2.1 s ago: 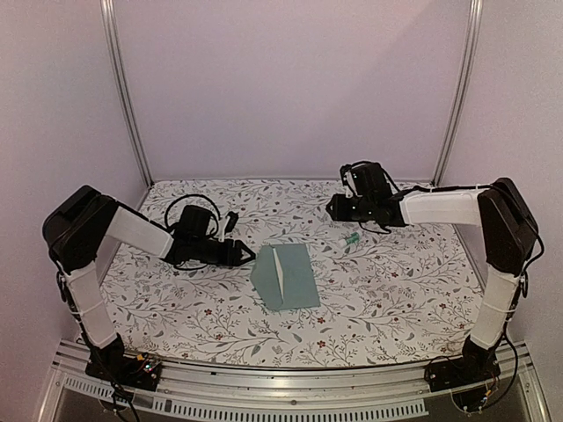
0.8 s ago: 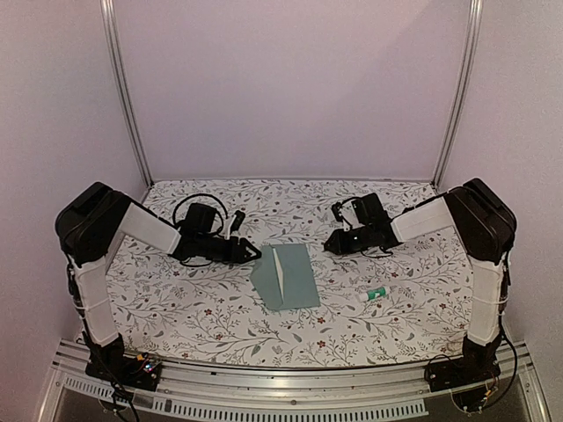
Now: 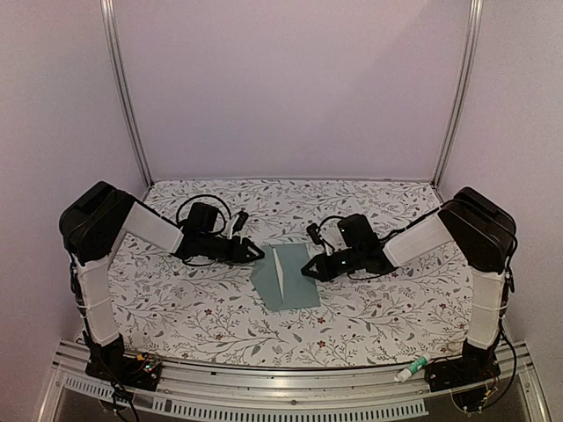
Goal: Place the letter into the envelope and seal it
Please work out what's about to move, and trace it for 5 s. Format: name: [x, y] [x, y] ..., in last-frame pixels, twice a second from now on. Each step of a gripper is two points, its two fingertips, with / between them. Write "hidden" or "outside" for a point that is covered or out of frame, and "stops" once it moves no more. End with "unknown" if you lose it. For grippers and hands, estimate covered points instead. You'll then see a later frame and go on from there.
green and white glue stick: [412, 368] [411, 368] [410, 368] [407, 366] [401, 362] [390, 354] [375, 340] [357, 326] [341, 312] [330, 301] [326, 297]
robot's left gripper: [255, 257]/[263, 255] [260, 255]/[267, 253] [278, 247]/[285, 246] [256, 238]/[267, 238] [242, 273]/[250, 274] [267, 268]/[274, 268] [285, 260]/[292, 261] [286, 263]/[292, 264] stops
robot's right gripper: [302, 271]/[304, 270] [303, 272]/[304, 271] [302, 271]/[304, 271] [302, 271]/[304, 271] [302, 271]/[304, 271] [302, 271]/[303, 271] [301, 271]/[303, 271] [301, 271]/[302, 271] [294, 278]/[295, 277] [288, 276]/[290, 276] [285, 274]/[286, 274]

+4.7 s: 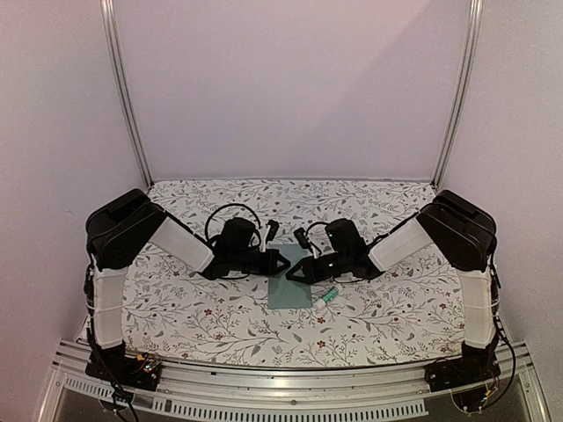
robot's left gripper: [289, 265]/[289, 265] [285, 265]/[285, 265] [272, 268]/[272, 268] [273, 271]/[273, 271] [273, 270]/[273, 270] [276, 271]/[276, 271] [280, 278]/[280, 278] [277, 273]/[277, 273] [276, 281]/[276, 281] [271, 274]/[271, 274] [274, 280]/[274, 280]
robot's right gripper: [287, 277]/[288, 277] [284, 273]/[285, 273] [283, 271]/[284, 271] [284, 272]/[286, 272] [282, 257]/[283, 257] [283, 262]/[284, 262] stops

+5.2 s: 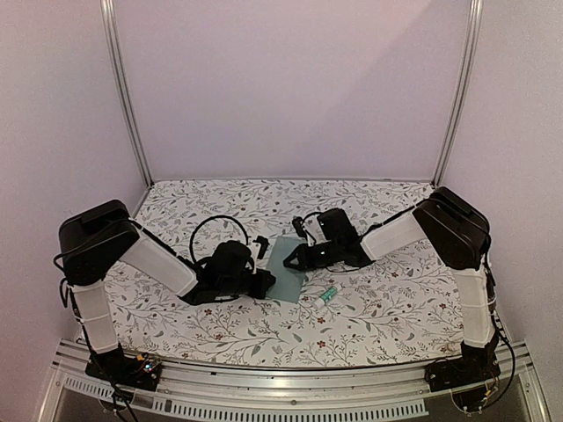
robot's left gripper: [274, 280]/[274, 280] [275, 280]/[275, 280] [276, 280]/[276, 280] [276, 280]/[276, 280] [275, 280]/[275, 280] [275, 280]/[275, 280] [275, 280]/[275, 280] [275, 279]/[275, 279] [275, 279]/[275, 279] [276, 279]/[276, 279] [282, 262]/[282, 262]
robot's right gripper: [284, 264]/[285, 264] [280, 271]/[281, 271] [279, 269]/[280, 269] [286, 261]/[287, 261] [286, 259]/[287, 259] [278, 261]/[279, 260] [284, 264]/[285, 264] [284, 263]/[286, 263] [288, 261]/[289, 261] [298, 258]/[299, 258] [302, 240]/[304, 239]

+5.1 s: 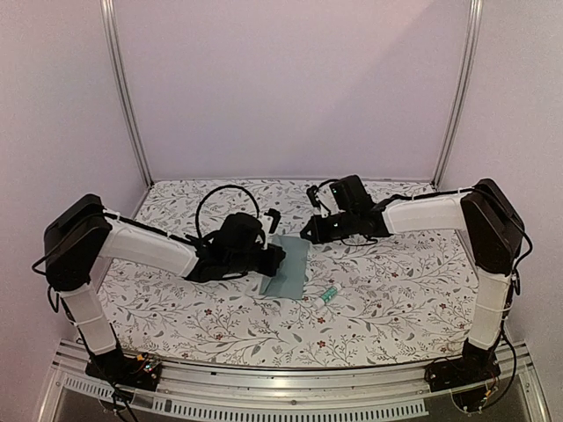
robot's left gripper: [284, 255]/[284, 255] [267, 250]/[267, 250] [282, 261]/[282, 261] [282, 260]/[282, 260] [278, 262]/[278, 262] [274, 266]/[274, 266] [273, 264]/[273, 264] [273, 263]/[273, 263] [273, 263]/[273, 263] [272, 263]/[272, 263] [270, 257]/[270, 257]
robot's right gripper: [301, 235]/[303, 235] [286, 236]/[288, 235] [285, 259]/[287, 259] [286, 257]/[287, 257] [283, 260]/[284, 260] [281, 261]/[283, 261] [280, 261]/[282, 261] [276, 256]/[277, 256] [275, 262]/[277, 262] stops

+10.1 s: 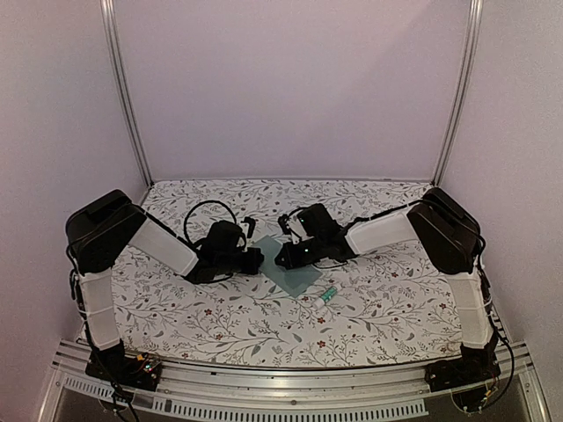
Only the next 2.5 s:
robot's left gripper: [262, 258]/[262, 258] [263, 253]/[263, 253] [250, 206]/[254, 206] [166, 192]/[198, 193] [123, 204]/[158, 200] [122, 206]/[158, 203]
robot's right gripper: [278, 261]/[279, 261] [277, 260]/[278, 260] [276, 228]/[290, 224] [332, 204]/[363, 196] [391, 206]/[426, 203] [420, 197]/[451, 201]

